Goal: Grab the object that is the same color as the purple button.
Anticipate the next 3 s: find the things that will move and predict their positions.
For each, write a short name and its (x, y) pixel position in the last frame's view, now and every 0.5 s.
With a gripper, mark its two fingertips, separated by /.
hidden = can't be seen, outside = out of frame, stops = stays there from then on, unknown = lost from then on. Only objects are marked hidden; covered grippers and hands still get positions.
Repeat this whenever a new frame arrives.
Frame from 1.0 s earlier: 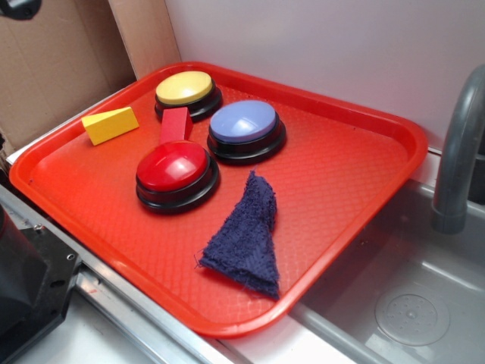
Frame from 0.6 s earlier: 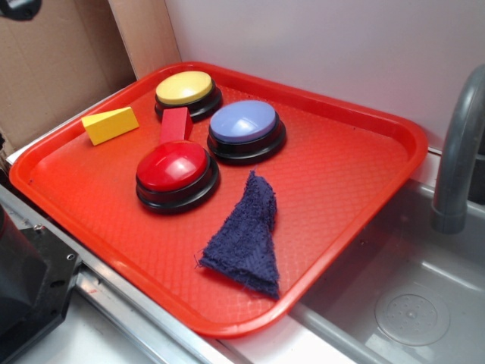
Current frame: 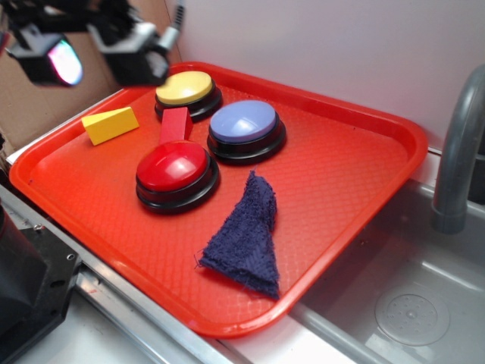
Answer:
dark purple cloth: (245, 239) (245, 239) (245, 239) (245, 240) (227, 214) (182, 103) (144, 35)
robot's right gripper: (76, 87)/(143, 85) (182, 170)/(252, 165) (221, 252)/(290, 254) (230, 261)/(284, 263) (221, 231)/(257, 234) (179, 111)/(208, 120) (123, 26)/(149, 33)

